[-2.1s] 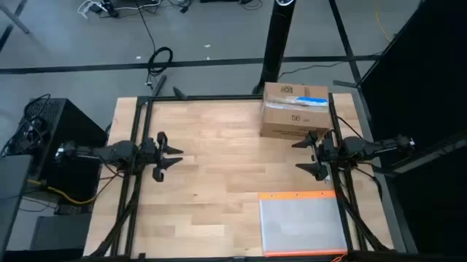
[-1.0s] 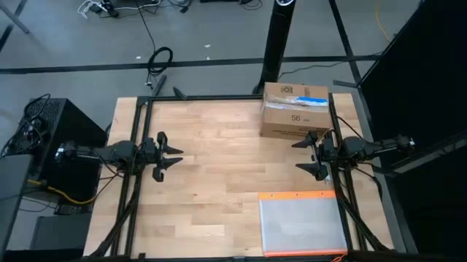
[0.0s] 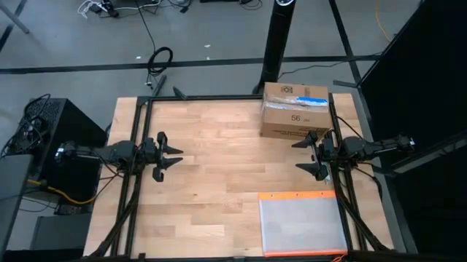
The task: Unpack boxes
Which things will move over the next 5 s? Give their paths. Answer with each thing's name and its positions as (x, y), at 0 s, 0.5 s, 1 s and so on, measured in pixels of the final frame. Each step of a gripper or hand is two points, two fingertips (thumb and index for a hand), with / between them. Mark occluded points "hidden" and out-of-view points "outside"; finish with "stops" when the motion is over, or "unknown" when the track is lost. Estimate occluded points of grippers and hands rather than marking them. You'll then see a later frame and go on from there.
robot's right gripper: (295, 164)/(292, 146) (295, 163)/(292, 146) (293, 157)/(293, 139) (299, 151)/(299, 132) (306, 138)/(308, 121) (294, 131)/(301, 116) (282, 142)/(291, 128) (297, 161)/(305, 149) (312, 173)/(318, 161) (312, 169)/(320, 158) (310, 172)/(321, 165)

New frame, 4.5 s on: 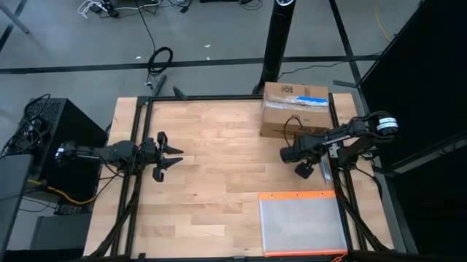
grey utility knife: (324, 165) (325, 167) (326, 168) (326, 168) (326, 168) (323, 169) (311, 177) (297, 185) (293, 182) (288, 180) (279, 170)
robot's left gripper: (184, 154)/(183, 159) (184, 154)/(183, 159) (184, 154)/(183, 159) (183, 154)/(183, 159) (184, 154)/(183, 159) (183, 154)/(183, 159) (184, 154)/(183, 159) (183, 154)/(183, 159) (183, 153)/(183, 159) (180, 150)/(180, 155) (173, 145)/(172, 152)
robot's right gripper: (312, 169)/(320, 158) (310, 172)/(321, 165) (302, 179)/(311, 169) (316, 181)/(321, 170) (324, 172)/(324, 172) (328, 175)/(328, 175) (304, 176)/(304, 176) (299, 181)/(299, 181) (297, 186)/(294, 183) (289, 193)/(280, 188) (274, 179)/(268, 171)

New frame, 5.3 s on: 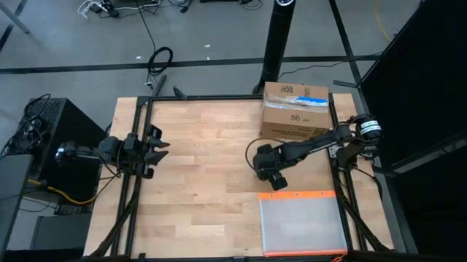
grey utility knife: (274, 164) (273, 164) (269, 166) (264, 161) (246, 147) (240, 154) (245, 161) (245, 161) (245, 155) (244, 143) (243, 131)
robot's left gripper: (170, 145)/(169, 152) (174, 146)/(174, 152) (187, 144)/(188, 150) (206, 136)/(208, 142) (218, 137)/(219, 144) (232, 147)/(230, 159) (248, 158)/(243, 171) (252, 168)/(249, 173) (254, 151)/(254, 154) (247, 135)/(247, 138) (245, 132)/(245, 135)
robot's right gripper: (268, 176)/(264, 167) (263, 169)/(263, 165) (260, 170)/(260, 164) (258, 166)/(258, 161) (238, 151)/(238, 146) (238, 158)/(237, 152) (243, 166)/(239, 160) (245, 166)/(241, 161) (244, 150)/(239, 142) (255, 132)/(254, 125) (244, 135)/(244, 129)

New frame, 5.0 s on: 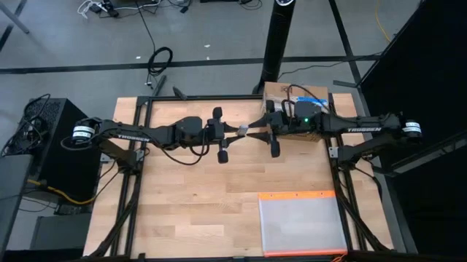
grey utility knife: (243, 131) (243, 130) (244, 129) (245, 128) (246, 128) (246, 128) (247, 127) (247, 127) (247, 128) (252, 131) (271, 119)
robot's left gripper: (245, 132)/(245, 135) (244, 132)/(244, 135) (243, 130)/(244, 136) (245, 131)/(246, 137) (246, 134)/(247, 136) (243, 134)/(243, 136) (244, 134)/(244, 136) (244, 134)/(244, 136) (243, 134)/(243, 136) (234, 133)/(235, 136) (245, 131)/(246, 134)
robot's right gripper: (244, 135)/(244, 129) (233, 136)/(233, 131) (236, 132)/(236, 129) (236, 131)/(236, 128) (236, 132)/(236, 128) (236, 134)/(235, 130) (236, 134)/(235, 130) (233, 135)/(233, 130) (233, 135)/(233, 132) (242, 135)/(242, 132) (260, 120)/(261, 117)

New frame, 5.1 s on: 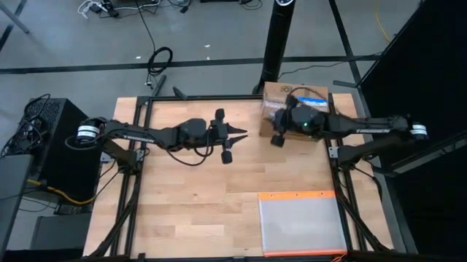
cardboard box: (295, 111) (295, 111) (295, 111) (282, 125) (259, 161) (257, 157) (257, 156) (256, 156) (255, 156) (250, 147) (249, 142)
grey utility knife: (275, 116) (290, 93) (297, 86) (279, 91) (249, 120) (247, 151) (231, 153) (226, 151) (225, 149) (227, 146) (229, 142)
human hand: outside outside (344, 247)/(351, 238) (328, 255)/(333, 247) outside outside outside outside outside outside outside
robot's left gripper: (247, 131)/(247, 134) (238, 133)/(239, 135) (233, 137)/(234, 139) (230, 151)/(230, 153) (225, 154)/(225, 156) (222, 140)/(223, 142) (223, 144)/(223, 145) stops
robot's right gripper: (266, 116)/(267, 113) (286, 99)/(288, 97) (299, 79)/(300, 77) (279, 92)/(280, 91) (247, 125)/(247, 123) (242, 162)/(241, 160) (223, 161)/(222, 159) (218, 161)/(217, 159) (218, 159)/(217, 157) (221, 155)/(221, 153) (221, 159)/(220, 157)

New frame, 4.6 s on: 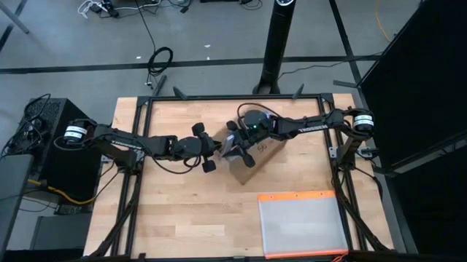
cardboard box: (248, 144) (249, 141) (250, 138) (254, 143) (252, 159) stops
grey utility knife: (227, 146) (230, 141) (233, 137) (234, 140) (231, 141) (233, 135) (236, 134) (239, 139) (238, 140) (234, 144) (231, 145)
robot's left gripper: (221, 146)/(222, 147) (222, 143)/(223, 144) (222, 135)/(222, 137) (220, 138)/(220, 139) (224, 135)/(225, 136) (235, 128)/(235, 128) (232, 129)/(232, 130) (225, 143)/(226, 145) (225, 143)/(224, 153) (226, 144)/(225, 154) (223, 147)/(221, 157)
robot's right gripper: (221, 155)/(221, 153) (219, 160)/(218, 158) (225, 148)/(224, 146) (244, 146)/(243, 143) (237, 144)/(237, 142) (233, 141)/(233, 139) (228, 139)/(228, 136) (231, 145)/(231, 143) (227, 143)/(228, 141) (221, 148)/(221, 146) (220, 148)/(221, 146)

